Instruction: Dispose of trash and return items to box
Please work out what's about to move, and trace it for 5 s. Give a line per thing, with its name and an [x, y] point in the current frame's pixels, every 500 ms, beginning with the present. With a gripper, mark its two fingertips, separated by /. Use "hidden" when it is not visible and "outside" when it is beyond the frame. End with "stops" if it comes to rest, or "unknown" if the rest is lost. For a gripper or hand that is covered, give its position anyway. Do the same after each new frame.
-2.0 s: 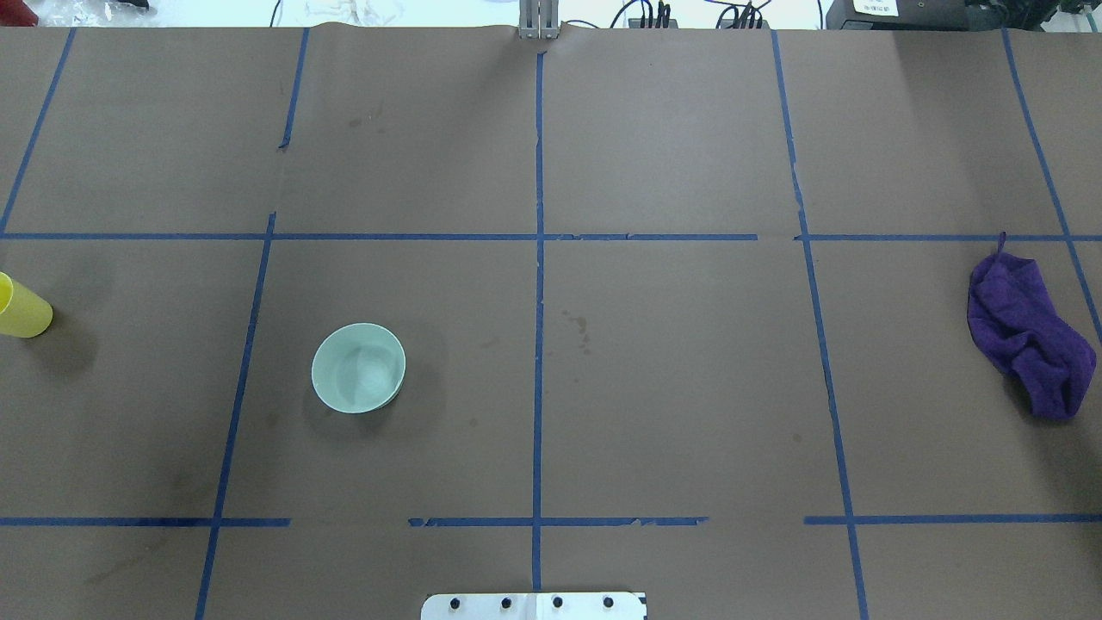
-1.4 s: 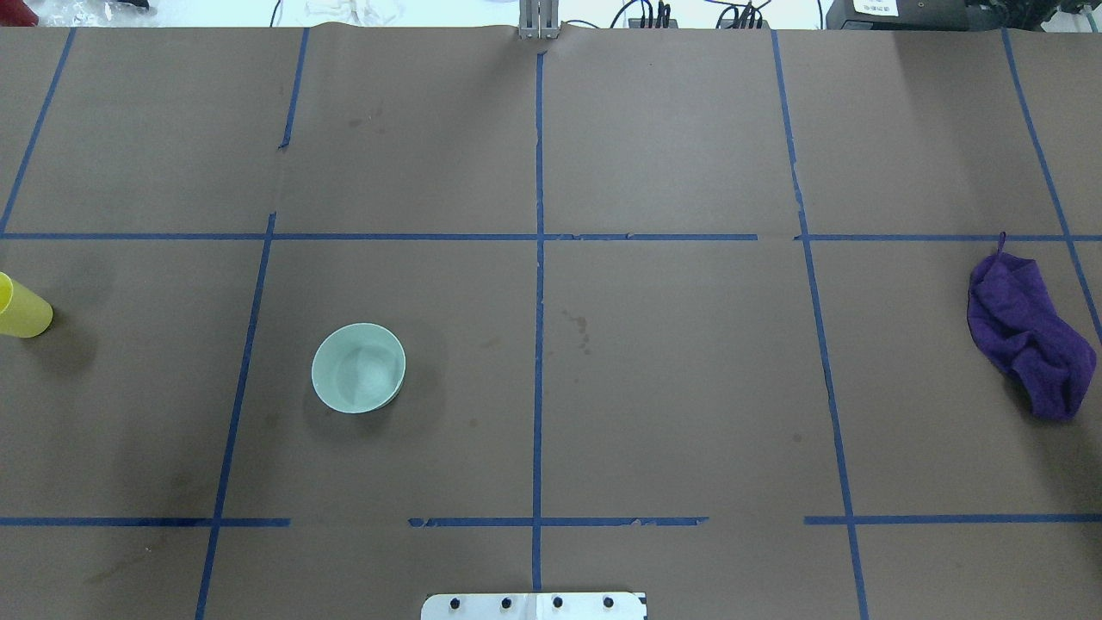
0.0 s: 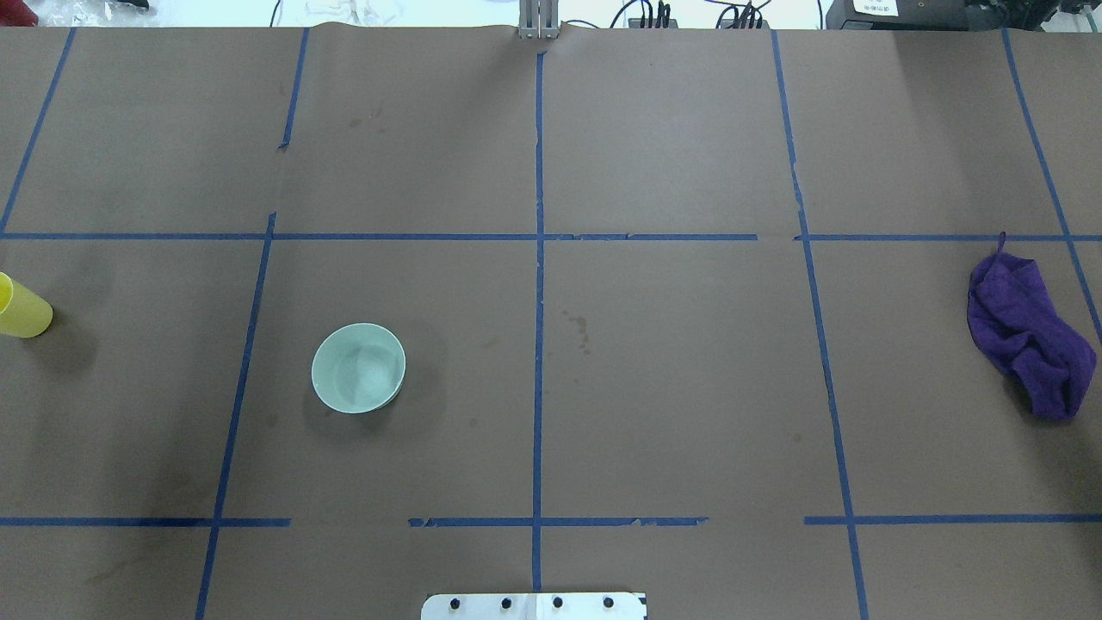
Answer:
yellow cup: [19, 307] [19, 307] [19, 307] [19, 306] [13, 289] [8, 271] hidden hidden hidden hidden hidden

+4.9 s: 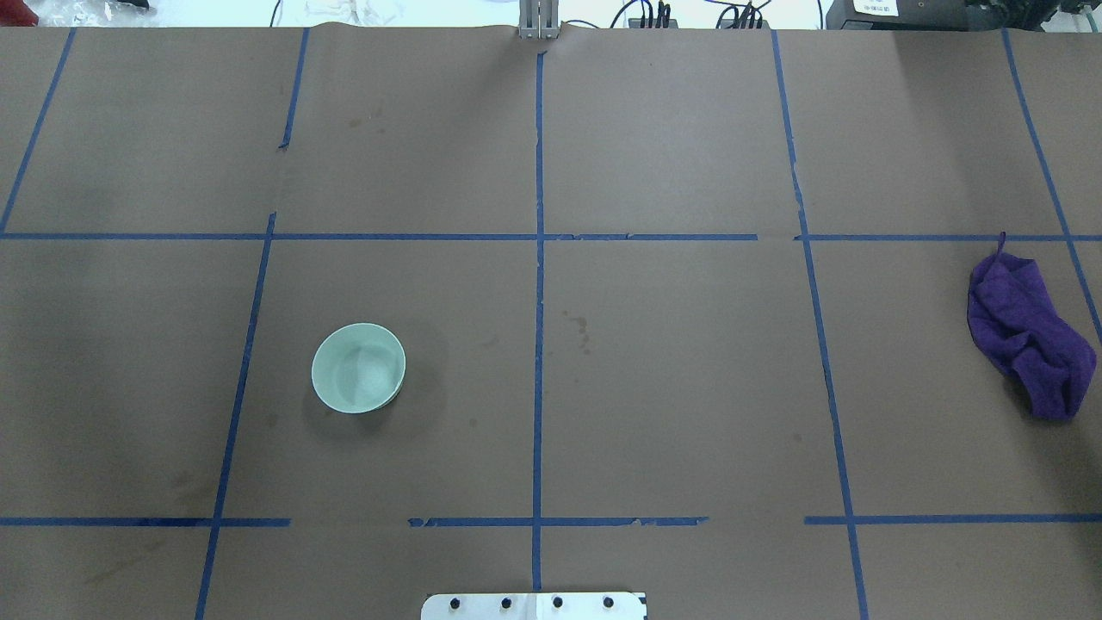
left gripper: outside outside outside outside outside outside outside outside [211, 201]/[143, 201] [295, 283]/[242, 280] [348, 336]/[303, 333]
right gripper: outside outside [1077, 306]/[1099, 306] [1037, 319]/[1084, 316] [1028, 331]/[1066, 330] [1044, 335]/[1059, 335] [1068, 312]/[1078, 312] outside outside outside outside

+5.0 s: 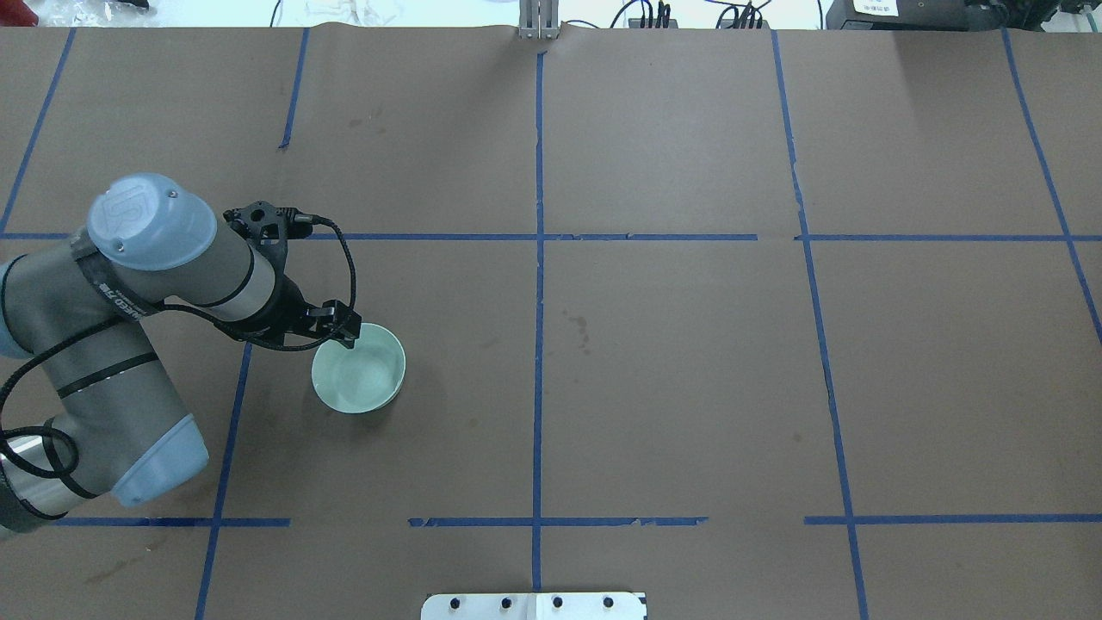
pale green bowl: [358, 367] [358, 367] [364, 367] [309, 303] [272, 262] hidden hidden hidden hidden hidden hidden
left gripper: [351, 339]/[306, 336] [358, 366]/[314, 364] [341, 373]/[325, 373] [277, 306]/[267, 306] [238, 262]/[227, 262] outside outside outside outside outside outside

